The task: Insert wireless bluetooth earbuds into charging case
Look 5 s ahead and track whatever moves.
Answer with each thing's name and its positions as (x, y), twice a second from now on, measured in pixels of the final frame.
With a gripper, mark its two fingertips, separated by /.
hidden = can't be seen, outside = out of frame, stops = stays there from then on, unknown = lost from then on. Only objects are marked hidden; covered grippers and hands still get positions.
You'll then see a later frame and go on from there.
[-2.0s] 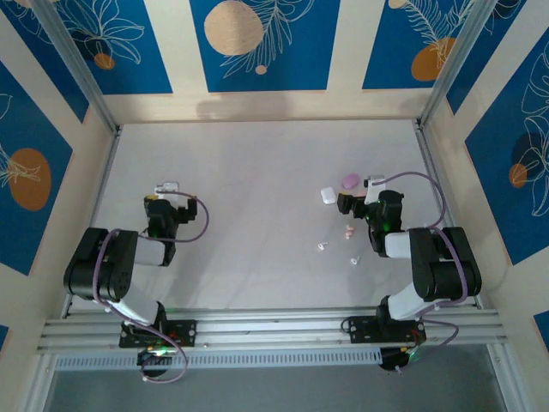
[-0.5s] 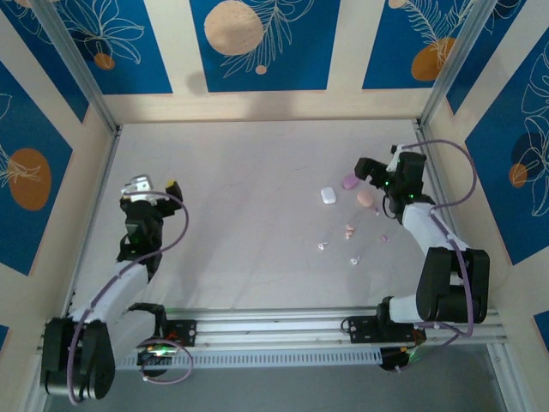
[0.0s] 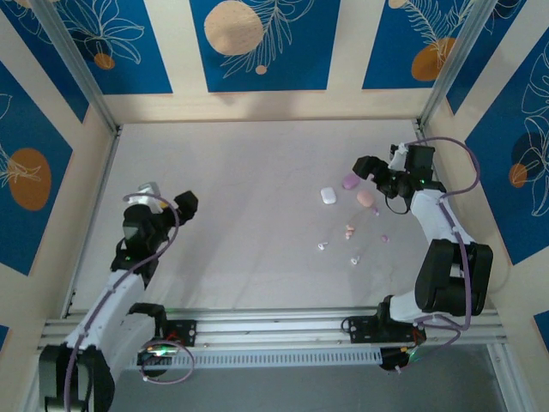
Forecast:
white charging case: (329, 196) (329, 196) (329, 196) (329, 196) (329, 196) (328, 196) (322, 197) (305, 201) (289, 204) (282, 204) (282, 205)
robot's left gripper: (166, 204)/(189, 193) (226, 207)/(249, 207) (258, 208)/(281, 212) (264, 209)/(286, 213) (263, 210)/(285, 214) (262, 210)/(285, 213) (251, 208)/(274, 210) (232, 196)/(252, 196) (258, 211)/(272, 212) (261, 208)/(275, 209) (262, 201)/(276, 204)
robot's right gripper: (362, 167)/(381, 180) (357, 171)/(373, 181) (353, 174)/(367, 180) (330, 190)/(347, 192) (326, 197)/(343, 195) (328, 196)/(343, 194) (321, 196)/(332, 193) (291, 199)/(298, 190) (285, 210)/(289, 197) stops

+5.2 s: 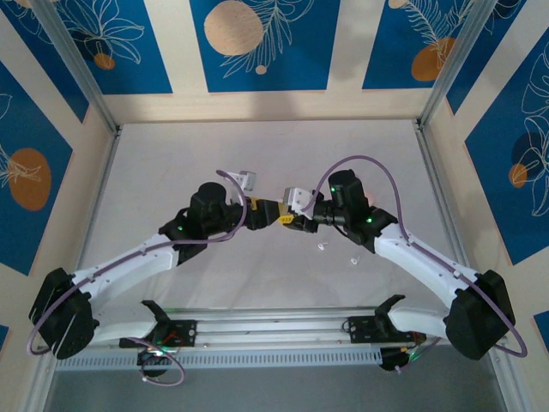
robot's left gripper: (269, 203)/(281, 206) (273, 209)/(282, 211) (272, 207)/(275, 208) (279, 204)/(281, 205) (276, 204)/(283, 207) (275, 209)/(282, 213) (278, 211)/(283, 214) stops

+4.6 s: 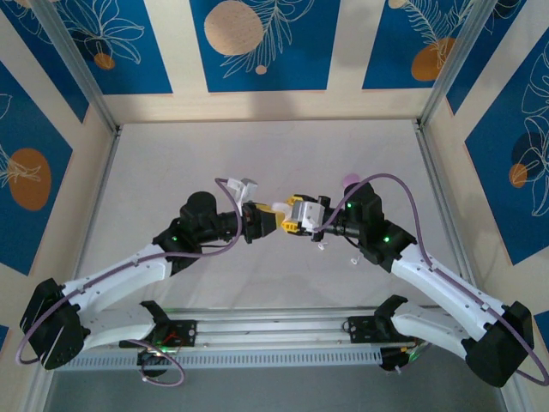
white charging case: (281, 211) (279, 212) (271, 213) (269, 213) (265, 213) (258, 211) (250, 215) (241, 221) (243, 224) stops
robot's left gripper: (279, 212)/(282, 215) (276, 212)/(279, 215) (269, 211)/(271, 216) (268, 212)/(270, 216) (267, 212)/(269, 216) (259, 212)/(261, 217) (246, 214)/(249, 218) (239, 225)/(242, 229) (240, 228)/(243, 232) (241, 228)/(244, 233) (238, 232)/(241, 237)
robot's right gripper: (286, 213)/(290, 198) (292, 207)/(299, 186) (285, 206)/(287, 193) (276, 210)/(279, 198) (275, 202)/(279, 190) (282, 190)/(289, 177) (341, 206)/(351, 212) (330, 227)/(342, 232) (316, 228)/(328, 231) (319, 238)/(332, 240) (314, 249)/(328, 251)

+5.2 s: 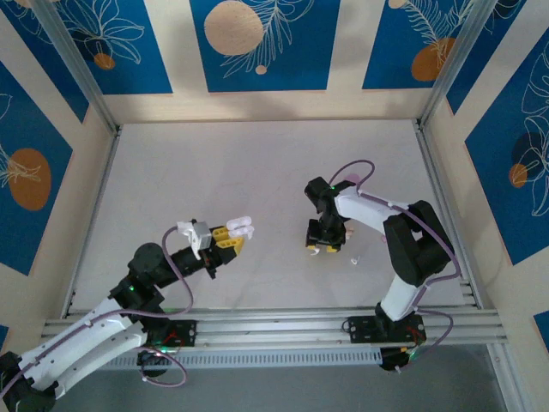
white charging case: (240, 228) (237, 221) (242, 219) stops
robot's left gripper: (238, 232)/(240, 236) (234, 225)/(238, 229) (239, 223)/(242, 226) stops
robot's right gripper: (319, 245)/(333, 246) (316, 241)/(330, 244) (313, 240)/(326, 243) (316, 241)/(329, 244) (311, 243)/(324, 246) (306, 240)/(319, 241) (313, 240)/(326, 242) (311, 249)/(325, 250) (314, 250)/(328, 250) (318, 247)/(331, 247) (312, 243)/(325, 243)

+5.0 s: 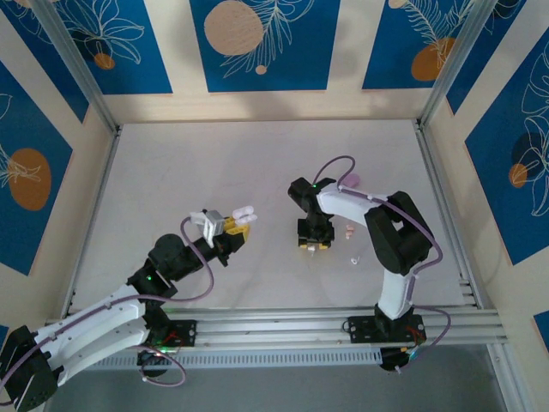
white charging case: (244, 217) (244, 217) (246, 217) (249, 217) (254, 214) stops
white earbud: (311, 250) (311, 250) hidden hidden hidden hidden hidden (260, 211) stops
robot's left gripper: (242, 221)/(245, 224) (242, 221)/(245, 224) (242, 221)/(245, 224) (247, 222)/(251, 225) (255, 218)/(258, 221) (255, 216)/(258, 219) (255, 214)/(258, 218) (257, 213)/(260, 217) (257, 212)/(260, 217) (254, 213)/(257, 217) (252, 213)/(255, 217)
robot's right gripper: (312, 243)/(325, 243) (312, 243)/(322, 243) (313, 242)/(320, 241) (297, 196)/(304, 195) (266, 190)/(273, 186) (265, 200)/(271, 196) (265, 204)/(271, 200) (264, 205)/(273, 199) (266, 198)/(277, 192) (320, 175)/(333, 176) (359, 237)/(369, 246)

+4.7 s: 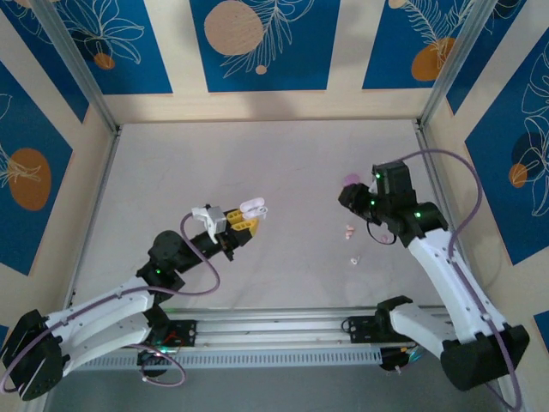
white earbud: (355, 260) (355, 260) (355, 260) (354, 261) (350, 266) stops
robot's right gripper: (350, 193)/(361, 200) (361, 247)/(370, 256) (356, 243)/(366, 250) (356, 247)/(365, 253) (356, 258)/(365, 265) (348, 262)/(357, 269) (353, 255)/(365, 263) (347, 263)/(358, 271) (343, 258)/(355, 265) (350, 260)/(362, 266) (349, 256)/(360, 262)

